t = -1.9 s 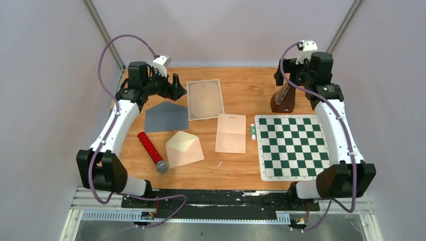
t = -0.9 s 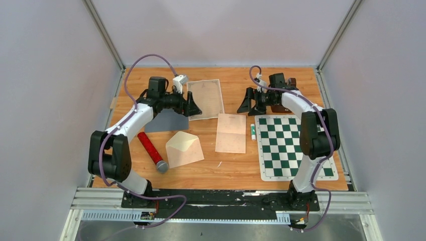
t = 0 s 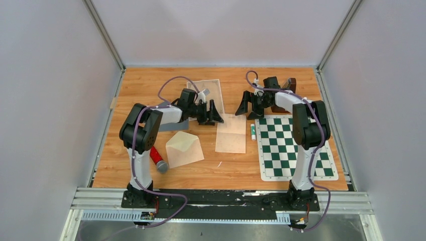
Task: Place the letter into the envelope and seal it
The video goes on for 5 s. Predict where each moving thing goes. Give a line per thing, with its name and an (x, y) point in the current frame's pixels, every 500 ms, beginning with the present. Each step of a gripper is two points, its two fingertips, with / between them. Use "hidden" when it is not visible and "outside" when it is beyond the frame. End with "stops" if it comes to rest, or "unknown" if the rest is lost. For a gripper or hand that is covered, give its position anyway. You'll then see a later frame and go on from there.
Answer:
cream creased letter: (231, 133) (230, 133) (233, 134) (233, 135) (234, 136) (234, 133) (232, 112) (232, 105) (232, 104) (234, 103) (231, 109)
robot's left gripper: (215, 124)/(223, 121) (218, 122)/(225, 120) (223, 121)/(224, 120) (225, 120)/(225, 120) (225, 124)/(225, 124) (225, 122)/(226, 122) (209, 99)/(215, 103) (214, 97)/(218, 104) (220, 101)/(221, 104) stops
robot's right gripper: (236, 114)/(247, 119) (235, 115)/(243, 119) (237, 116)/(243, 119) (238, 116)/(241, 115) (237, 120)/(238, 118) (234, 119)/(234, 119) (235, 95)/(236, 95) (237, 91)/(237, 91) (237, 90)/(237, 90) (239, 88)/(240, 88) (234, 105)/(236, 101)

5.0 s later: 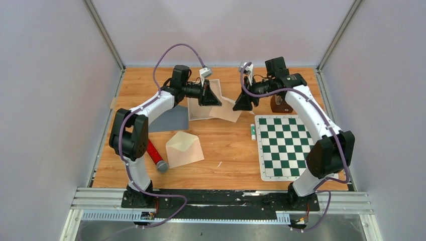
cream creased letter: (230, 109) (231, 109) (230, 109) (229, 110) (228, 113) (228, 114) (229, 112) (227, 106) (227, 90) (227, 90) (224, 100)
robot's left gripper: (221, 104)/(221, 104) (222, 104)/(222, 104) (223, 101)/(223, 101) (219, 98)/(219, 104) (209, 96)/(210, 107) (222, 95)/(223, 100) (223, 98)/(223, 98) (220, 93)/(220, 93) (215, 77)/(215, 77) (210, 76)/(212, 80) (217, 86)/(217, 97)
robot's right gripper: (234, 108)/(236, 103) (242, 90)/(244, 82) (234, 109)/(234, 103) (235, 108)/(235, 107) (233, 110)/(233, 110) (232, 111)/(232, 110) (232, 109)/(233, 108) (236, 103)/(238, 99) (237, 94)/(238, 92) (236, 94)/(236, 93) (230, 105)/(230, 104)

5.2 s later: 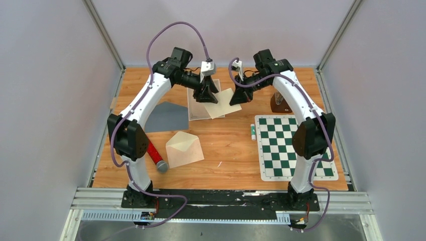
cream creased letter: (222, 103) (223, 92) (223, 75) (221, 65) (220, 55) (219, 49) (219, 50) (226, 64) (243, 104) (242, 110) (242, 111)
robot's left gripper: (218, 93)/(217, 102) (219, 96)/(219, 96) (217, 63)/(217, 63) (215, 54)/(215, 54) (213, 49)/(213, 49) (212, 49)/(212, 49) (212, 50)/(212, 50) (203, 63)/(208, 59) (184, 112)/(188, 115) (180, 127)/(182, 132) (181, 133)/(181, 133)
robot's right gripper: (231, 104)/(231, 104) (231, 100)/(233, 95) (240, 70)/(242, 69) (230, 58)/(233, 57) (226, 46)/(228, 46) (226, 46)/(228, 47) (224, 48)/(225, 48) (233, 60)/(233, 60) (247, 103)/(247, 103) (247, 108)/(247, 108) (246, 109)/(246, 108)

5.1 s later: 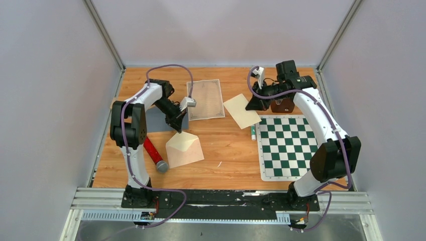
cream creased letter: (242, 111) (231, 113) (227, 118) (231, 123) (230, 122) (227, 118) (219, 124) (220, 129) (222, 130) stops
peach envelope: (184, 150) (184, 149) (184, 149) (184, 149) (189, 146) (203, 137) (222, 146) (223, 146) (226, 146) stops
robot's left gripper: (181, 133)/(181, 133) (206, 122)/(206, 122) (191, 118)/(194, 125) (185, 126)/(187, 133) (183, 135)/(183, 137) (197, 124)/(197, 124) (218, 132)/(218, 132) (221, 133)/(221, 133) (223, 131)/(223, 131) stops
robot's right gripper: (246, 109)/(246, 108) (231, 108)/(231, 107) (234, 120)/(234, 119) (235, 120)/(235, 120) (235, 121)/(235, 121) (232, 117)/(232, 116) (222, 122)/(222, 121) (221, 126)/(221, 125) stops

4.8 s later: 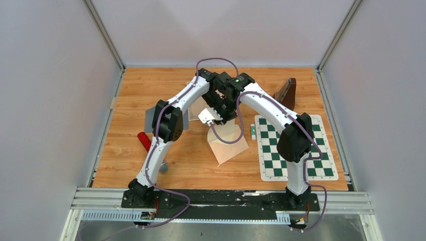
cream creased letter: (224, 131) (225, 131) (224, 129) (224, 127) (224, 124) (223, 123) (223, 122) (223, 122) (222, 121) (222, 120) (221, 126)
peach envelope: (228, 144) (229, 144) (229, 143) (229, 140) stops
robot's left gripper: (224, 130)/(224, 130) (225, 130)/(225, 130) (225, 129)/(225, 129) (225, 128)/(225, 128) (224, 122)/(224, 122) stops
robot's right gripper: (222, 125)/(221, 124) (221, 124)/(220, 124) (223, 124)/(223, 123) (224, 122)/(224, 122) (223, 119)/(223, 119) (221, 112)/(221, 112) (221, 114)/(221, 113) (221, 115)/(221, 114) (220, 118)/(220, 114) (219, 114)/(219, 113) (220, 119)/(220, 111)

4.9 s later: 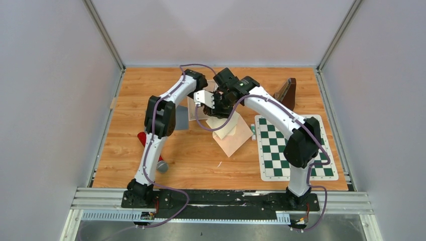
cream creased letter: (222, 123) (217, 136) (214, 134) (212, 133) (213, 133) (213, 133) (213, 134) (211, 131) (209, 126) (207, 123) (205, 123)
peach envelope: (231, 135) (226, 147) (223, 138) (222, 132) stops
robot's left gripper: (224, 120)/(224, 120) (216, 136)/(216, 136) (203, 135)/(206, 133) (190, 126)/(194, 122) (199, 137)/(204, 134) (205, 141)/(208, 139) (210, 143)/(211, 142) (207, 140)/(207, 140) (202, 136)/(202, 136) (201, 132)/(201, 132) (196, 129)/(196, 129)
robot's right gripper: (219, 118)/(219, 110) (226, 114)/(235, 106) (232, 138)/(235, 140) (227, 132)/(229, 133) (231, 129)/(233, 130) (231, 133)/(233, 134) stops

